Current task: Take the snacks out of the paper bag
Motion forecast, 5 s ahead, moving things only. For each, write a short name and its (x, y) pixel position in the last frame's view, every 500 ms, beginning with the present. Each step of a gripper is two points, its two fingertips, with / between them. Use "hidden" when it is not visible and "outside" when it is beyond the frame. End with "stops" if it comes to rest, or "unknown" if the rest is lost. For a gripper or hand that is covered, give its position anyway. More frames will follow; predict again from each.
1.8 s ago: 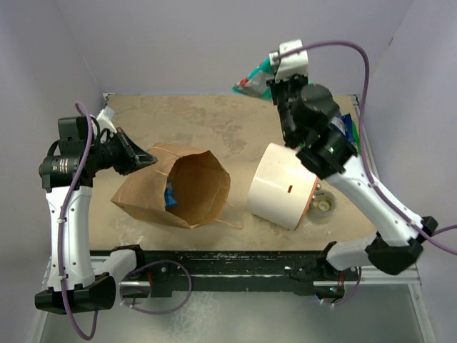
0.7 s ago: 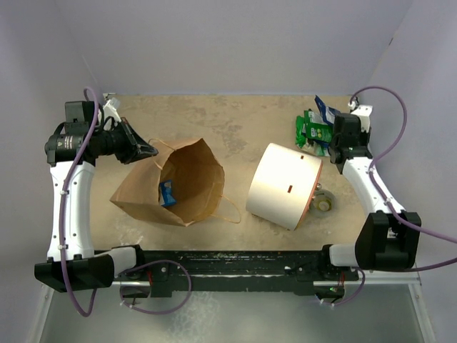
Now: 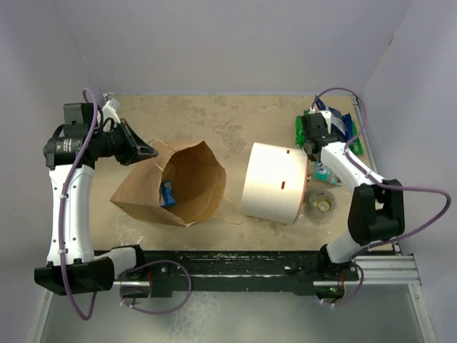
brown paper bag: (173, 184) (173, 186) (176, 204) (170, 210) (164, 208) (162, 202) (163, 199) (164, 197) (164, 193) (163, 189) (163, 188)
teal snack packet: (329, 170) (321, 173) stops
small blue snack packet: (167, 194) (168, 195) (165, 210) (160, 213) (157, 208) (160, 202) (163, 197) hidden hidden hidden (164, 177)
red snack packet: hidden hidden hidden hidden hidden hidden (149, 207) (152, 204) (152, 202) (152, 199) (153, 198)
robot's left gripper: (157, 152)/(157, 152) (154, 159)/(154, 159) (155, 193)/(155, 193) (153, 195)/(153, 195) (153, 179)/(153, 179) (157, 167)/(157, 167) (155, 160)/(155, 160) (157, 156)/(157, 156) (158, 154)/(158, 154) (158, 169)/(158, 169) (155, 175)/(155, 175)
robot's right gripper: (316, 155)/(329, 155) (315, 140)/(340, 144) (260, 131)/(283, 117) (216, 227)/(214, 203) (186, 226)/(186, 213) (173, 230)/(170, 220) (162, 212)/(161, 196) (156, 208)/(162, 191) (155, 205)/(166, 186) (158, 198)/(169, 186) (164, 190)/(164, 189)

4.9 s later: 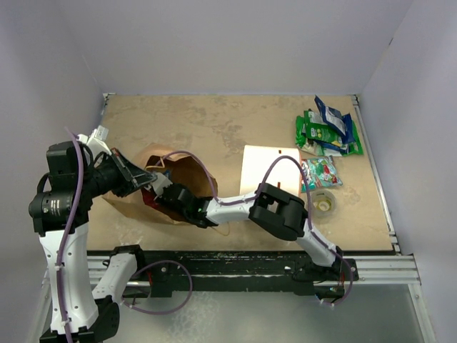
brown paper bag: (163, 186) (164, 192) (165, 193) (165, 192) (166, 192) (167, 193) (168, 194) (169, 195) (171, 195) (165, 196) (159, 197)
small blue snack packet: (164, 177) hidden hidden hidden (263, 109) (294, 135) (315, 153) hidden (315, 153) stops
robot's left gripper: (156, 175)/(156, 175) (154, 173)/(154, 173) (154, 172)/(154, 172) (153, 159)/(153, 159) (153, 155)/(153, 155) (155, 157)/(155, 157) (156, 164)/(156, 164) (156, 169)/(156, 169) (156, 175)/(156, 175) (153, 176)/(153, 176) (152, 169)/(152, 169)
robot's right gripper: (164, 192)/(165, 190) (169, 188)/(169, 188) (177, 190)/(177, 190) (197, 192)/(197, 192) (252, 113)/(252, 113) (327, 129)/(327, 129) (318, 147)/(319, 148) (313, 130)/(329, 135) (220, 159)/(230, 145) (186, 217)/(187, 202) (173, 211)/(173, 201)

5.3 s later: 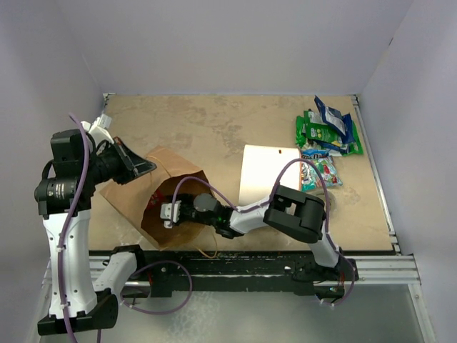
brown paper bag: (159, 197) (160, 197) (161, 197) (159, 196) (155, 195) (168, 183) (178, 177) (181, 177) (177, 179) (177, 178) (181, 174)
red snack packet: (154, 198) hidden hidden hidden hidden (170, 174) hidden hidden (180, 174) (183, 172) hidden
robot's left gripper: (155, 165)/(155, 165) (160, 163)/(160, 163) (163, 163)/(163, 163) (165, 168)/(165, 168) (165, 176)/(165, 176) (153, 187)/(153, 187) (142, 189)/(142, 189) (149, 164)/(149, 164) (154, 148)/(154, 148) (160, 149)/(160, 149) (164, 165)/(164, 165)
robot's right gripper: (163, 207)/(165, 197) (153, 206)/(157, 193) (153, 215)/(163, 198) (141, 215)/(153, 194) (135, 207)/(144, 193) (160, 186)/(160, 185) (171, 184)/(171, 184) (169, 195)/(172, 190) (171, 201)/(177, 186) (180, 193)/(184, 185) (171, 190)/(183, 179)

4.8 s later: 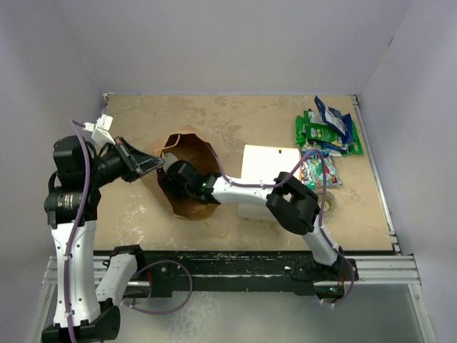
brown paper bag: (182, 174) (178, 173) (159, 170) (166, 176) (174, 172) (175, 172) (167, 180) (161, 186) (163, 187) (172, 182) (175, 179)
red snack packet: hidden hidden hidden (164, 165) (174, 164) (168, 177) hidden hidden hidden (182, 178) (184, 175)
robot's left gripper: (163, 160)/(163, 160) (165, 167)/(165, 167) (165, 160)/(165, 160) (155, 167)/(155, 167) (143, 174)/(143, 174) (151, 155)/(151, 155) (156, 154)/(156, 154) (167, 157)/(167, 157) (165, 167)/(165, 167) (149, 186)/(149, 186) (149, 188)/(149, 188)
robot's right gripper: (176, 190)/(186, 179) (161, 189)/(179, 173) (140, 183)/(155, 169) (152, 173)/(152, 173) (164, 169)/(164, 169) (161, 183)/(168, 175) (162, 195)/(175, 179) (133, 198)/(145, 176) (139, 197)/(147, 185) (164, 182)/(165, 182) (170, 177)/(170, 177)

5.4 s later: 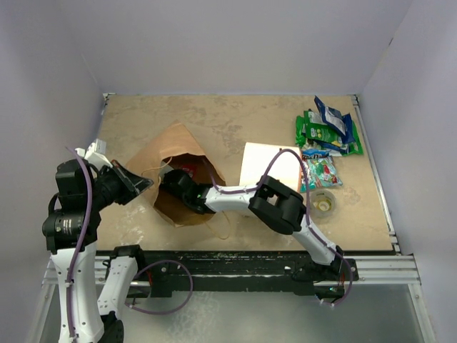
brown paper bag: (177, 177) (174, 179) (171, 181) (172, 181) (176, 181) (180, 181) (181, 182) (171, 186) (163, 189) (162, 185) (163, 182)
robot's left gripper: (152, 180)/(152, 180) (155, 181)/(155, 181) (155, 180)/(155, 180) (154, 177)/(154, 177) (152, 178)/(152, 178) (143, 160)/(143, 160) (138, 151)/(138, 151) (140, 153)/(140, 153) (150, 164)/(150, 164) (153, 165)/(153, 165) (145, 175)/(145, 175)
robot's right gripper: (168, 180)/(172, 175) (158, 187)/(171, 168) (162, 189)/(175, 170) (167, 192)/(179, 171) (170, 191)/(181, 173) (176, 187)/(177, 186) (172, 194)/(173, 192) (159, 200)/(169, 178) (147, 209)/(159, 188) (140, 210)/(152, 190) (157, 196)/(158, 195)

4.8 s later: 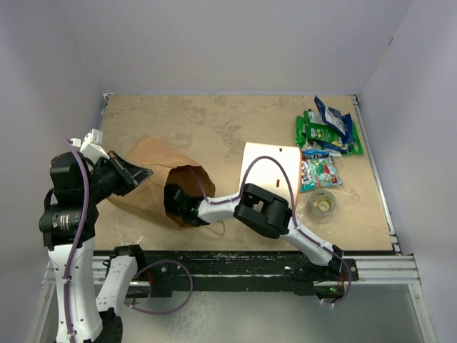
brown paper bag: (161, 183) (168, 181) (175, 178) (178, 179) (167, 188) (172, 184) (182, 172) (182, 168) (172, 171) (158, 177) (152, 182)
red snack packet: hidden hidden hidden (164, 189) (163, 176) (201, 134) (271, 97) (329, 116) (318, 171) (314, 171) (309, 176)
robot's left gripper: (151, 170)/(151, 170) (136, 178)/(136, 178) (134, 171)/(134, 171) (129, 139)/(129, 139) (139, 136)/(139, 136) (146, 132)/(146, 132) (152, 108)/(152, 108) (149, 136)/(149, 136) (131, 166)/(131, 166) (110, 188)/(121, 178) (88, 198)/(112, 177)
robot's right gripper: (149, 201)/(155, 193) (163, 190)/(163, 190) (172, 189)/(172, 189) (179, 196)/(179, 196) (176, 190)/(176, 190) (209, 153)/(209, 152) (294, 92)/(295, 92) (333, 132)/(333, 132) (322, 159)/(322, 159) (314, 163)/(325, 164) (318, 130)/(345, 137)

